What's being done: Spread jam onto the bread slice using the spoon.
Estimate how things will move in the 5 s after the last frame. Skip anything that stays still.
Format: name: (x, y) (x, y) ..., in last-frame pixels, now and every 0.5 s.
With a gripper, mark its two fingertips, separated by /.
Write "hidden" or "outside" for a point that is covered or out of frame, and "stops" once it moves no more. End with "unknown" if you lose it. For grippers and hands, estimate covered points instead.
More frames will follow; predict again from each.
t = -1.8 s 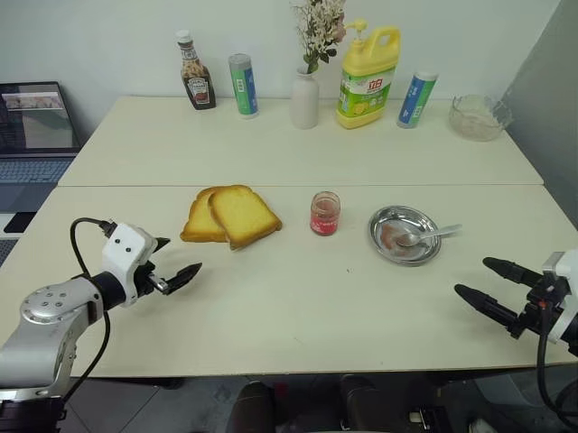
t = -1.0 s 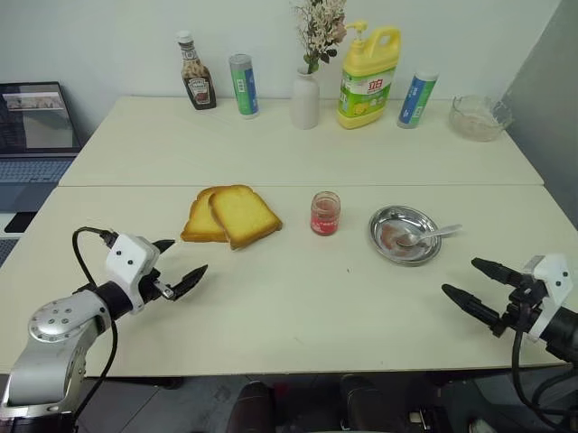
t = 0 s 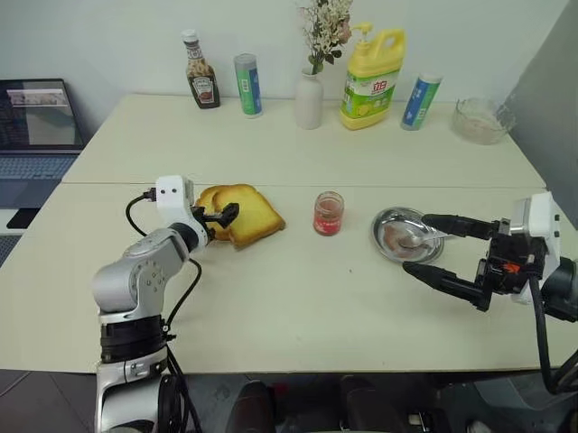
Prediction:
toasted bread slice: (245, 216) (248, 215) (255, 213) (266, 260) (302, 291) (321, 292) stops
left gripper: (204, 208)/(238, 205) (217, 215)/(243, 212) (229, 220)/(240, 211) (243, 259)/(247, 253) (281, 283)/(285, 281) (299, 277)/(309, 282) (297, 255)/(311, 276) (299, 220)/(312, 263) (314, 215)/(322, 267) (323, 225)/(328, 281) (326, 227)/(331, 282)
right gripper: (403, 265)/(422, 218) (397, 279)/(406, 226) (397, 282)/(406, 229) (401, 294)/(408, 240) (410, 318)/(415, 264) (414, 331)/(419, 278) (423, 306)/(438, 265) (442, 257)/(474, 238) (451, 230)/(478, 232) (442, 220)/(451, 227) (447, 212)/(451, 220)

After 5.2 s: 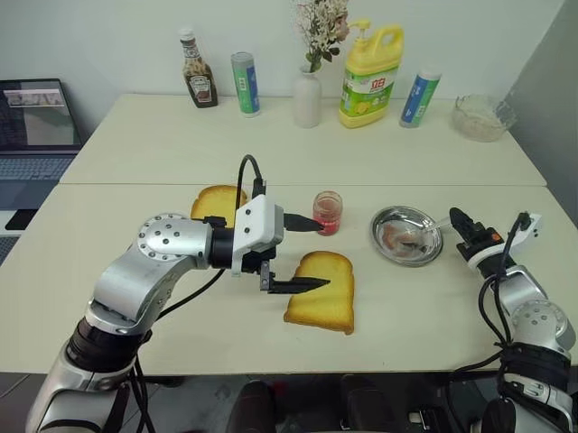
metal spoon: (428, 229) (415, 204) (357, 191) (331, 190) (328, 196) (326, 202) (327, 202) (331, 197) (334, 192) (336, 188) (338, 184)
left gripper: (326, 227)/(331, 281) (292, 214)/(307, 257) (272, 216)/(292, 253) (264, 218)/(287, 252) (266, 219)/(287, 253) (267, 220)/(288, 255) stops
right gripper: (452, 210)/(454, 217) (436, 179)/(438, 187) (359, 165)/(362, 171) (323, 165)/(328, 171) (321, 173)/(326, 178) (319, 180)/(323, 186) (322, 181)/(326, 187) (331, 175)/(335, 182) (339, 169)/(343, 176) (348, 161)/(350, 169) (353, 156)/(356, 163)

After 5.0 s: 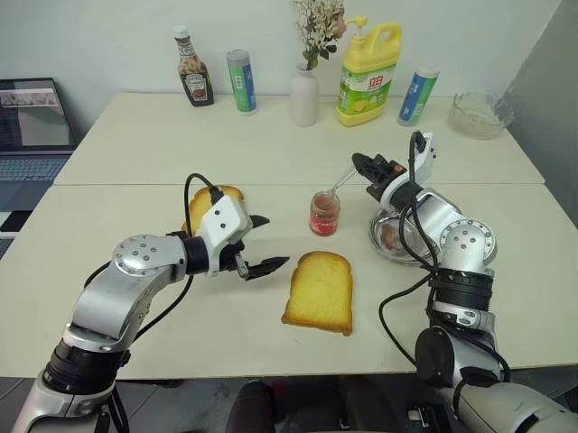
metal spoon: (338, 184) (344, 175) (338, 167) (330, 232) (324, 257) (325, 254) (336, 243) (329, 254) (322, 290) (337, 262) (337, 270)
left gripper: (270, 221)/(290, 258) (274, 207)/(295, 243) (272, 213)/(290, 252) (261, 269)/(270, 321) (259, 281)/(271, 332) (262, 274)/(276, 324) (266, 269)/(279, 319) stops
right gripper: (353, 156)/(356, 163) (363, 143)/(366, 151) (359, 131)/(363, 140) (335, 196)/(339, 204) (321, 229)/(325, 232) (319, 234)/(323, 233) (341, 217)/(345, 215) (341, 224)/(344, 231) (334, 256)/(338, 263) (352, 235)/(355, 242) (350, 238)/(352, 245)

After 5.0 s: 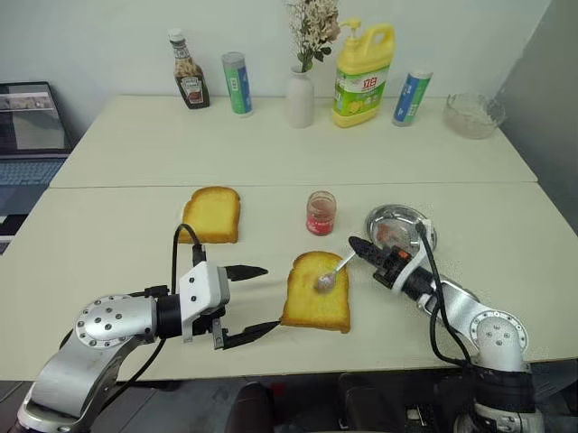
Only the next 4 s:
metal spoon: (337, 270) (314, 285) (329, 255) (335, 267) (371, 238) (429, 223) (438, 223) (436, 227) (427, 234)
left gripper: (269, 272)/(281, 321) (268, 272)/(281, 322) (267, 275)/(280, 325) (269, 271)/(281, 320) (288, 241)/(301, 293) (331, 225)/(339, 277) (347, 220)/(355, 271) (347, 217)/(355, 268) (346, 215)/(354, 265)
right gripper: (350, 238)/(352, 245) (323, 250)/(327, 256) (343, 226)/(346, 232) (349, 234)/(352, 240) (392, 206)/(395, 214) (454, 199)/(456, 207) (456, 202)/(466, 208) (440, 209)/(465, 211) (427, 212)/(463, 209)

